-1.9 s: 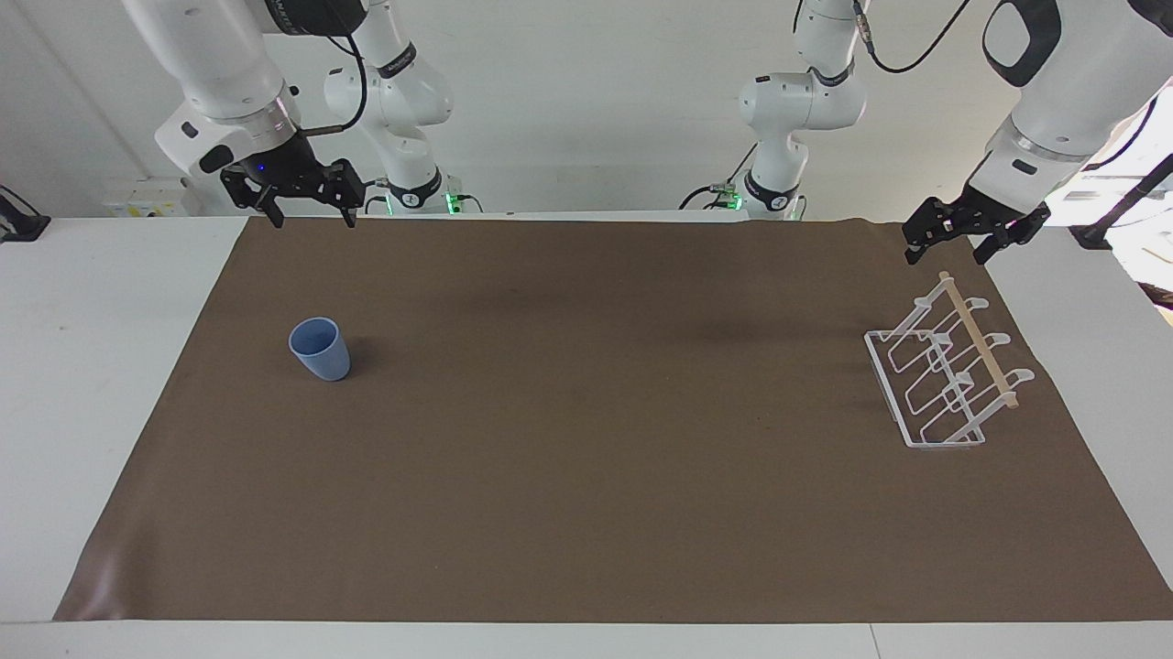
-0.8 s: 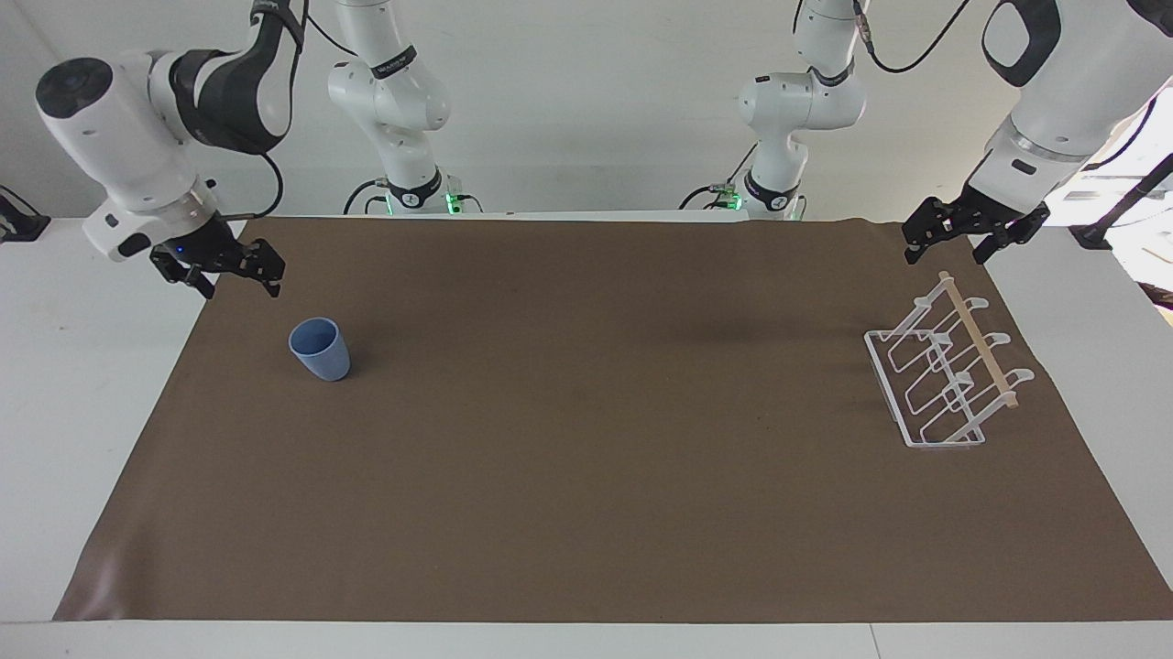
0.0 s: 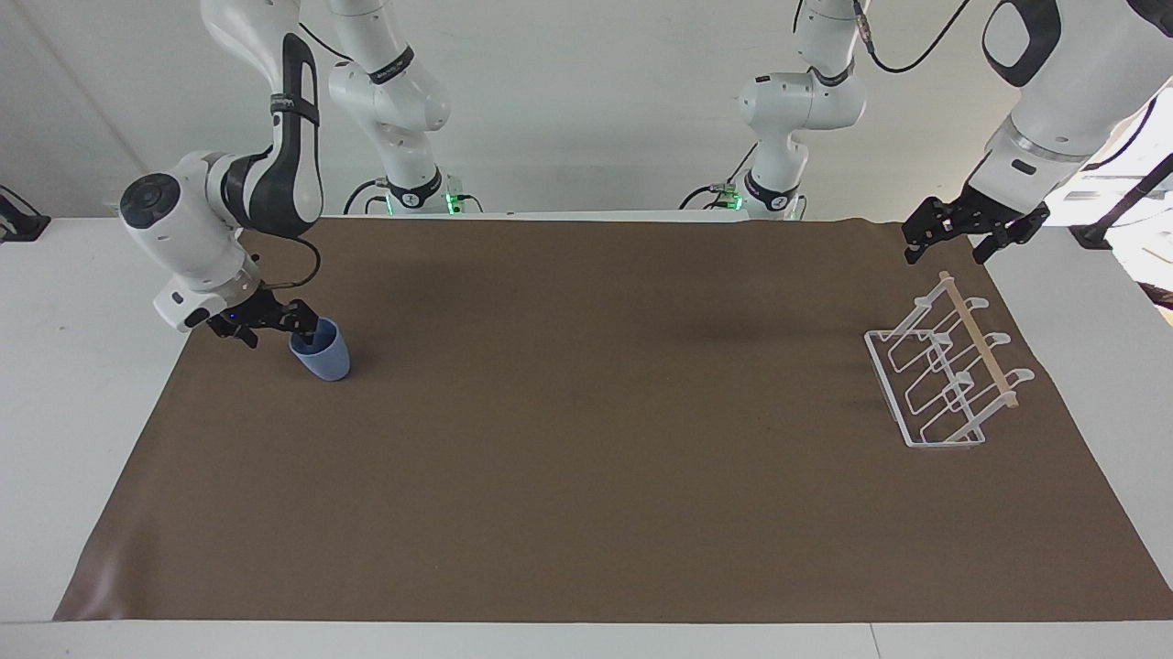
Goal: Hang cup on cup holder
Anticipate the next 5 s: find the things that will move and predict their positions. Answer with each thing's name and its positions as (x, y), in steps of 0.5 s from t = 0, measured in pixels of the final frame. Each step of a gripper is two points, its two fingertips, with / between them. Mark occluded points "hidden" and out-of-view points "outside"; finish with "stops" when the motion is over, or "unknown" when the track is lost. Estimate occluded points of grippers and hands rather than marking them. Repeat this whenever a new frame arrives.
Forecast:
blue plastic cup: (321, 348) (321, 348) (350, 336) (406, 320) (553, 287) (638, 268) (690, 258) (691, 256) (691, 256) (745, 273) (858, 289)
robot's left gripper: (914, 257)/(977, 256) (913, 256)/(975, 255) (908, 248)/(969, 247) (868, 262)/(916, 239) (801, 265)/(821, 230) (708, 275)/(712, 233) (690, 271)/(699, 226) (687, 288)/(693, 252) (686, 287)/(693, 252) (734, 303)/(740, 268) (869, 319)/(877, 278)
robot's right gripper: (257, 343)/(309, 340) (284, 347)/(308, 345) (299, 345)/(302, 345) (382, 328)/(385, 327) (545, 292)/(547, 291) (661, 266)/(663, 265) (668, 265)/(671, 263) (668, 264)/(670, 263) (667, 265)/(672, 263) (617, 285)/(647, 271) (454, 315)/(494, 304)

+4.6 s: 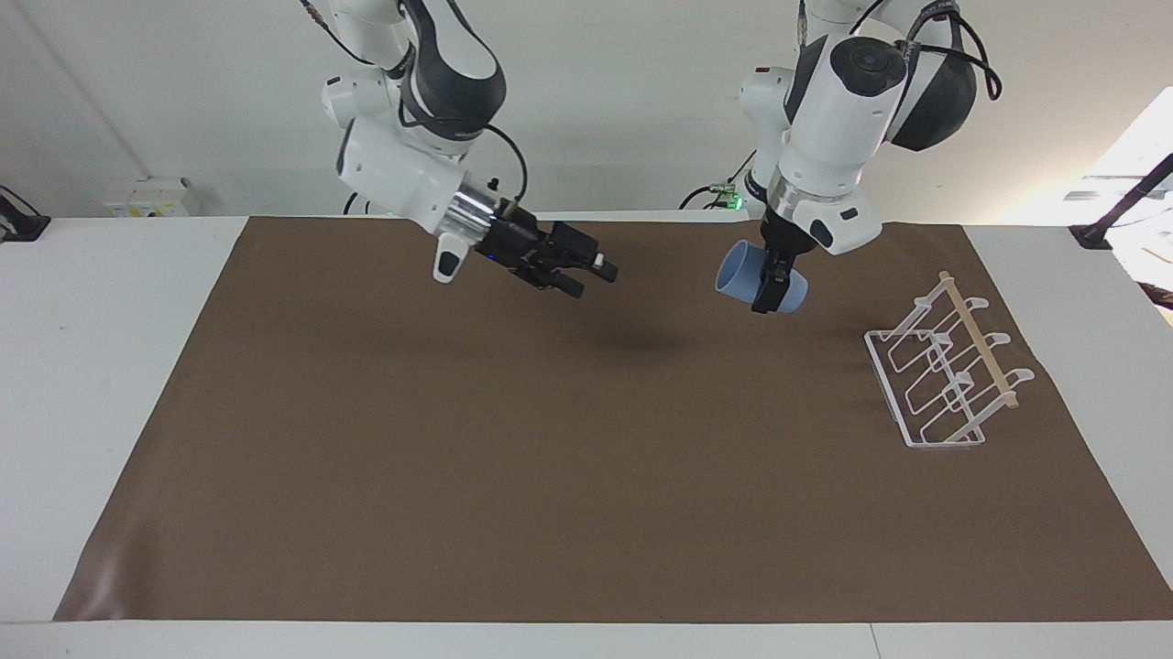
blue plastic cup: (761, 278) (884, 292) (932, 319) (963, 337) (981, 343) (986, 359) (963, 380) (943, 394) stops
robot's left gripper: (761, 309)/(766, 273) (891, 321)/(901, 279) (951, 342)/(962, 292) (975, 363)/(975, 314) (1000, 368)/(994, 321) (1004, 383)/(1000, 337) (987, 400)/(984, 348) (990, 381)/(978, 325) (998, 316)/(1003, 256) (993, 297)/(1024, 247) (953, 273)/(1001, 247)
robot's right gripper: (586, 292)/(617, 276) (415, 320)/(461, 312) (270, 261)/(333, 268) (255, 228)/(322, 235) (271, 229)/(337, 231) (275, 227)/(340, 229) (277, 226)/(343, 227) (294, 226)/(360, 224) stops

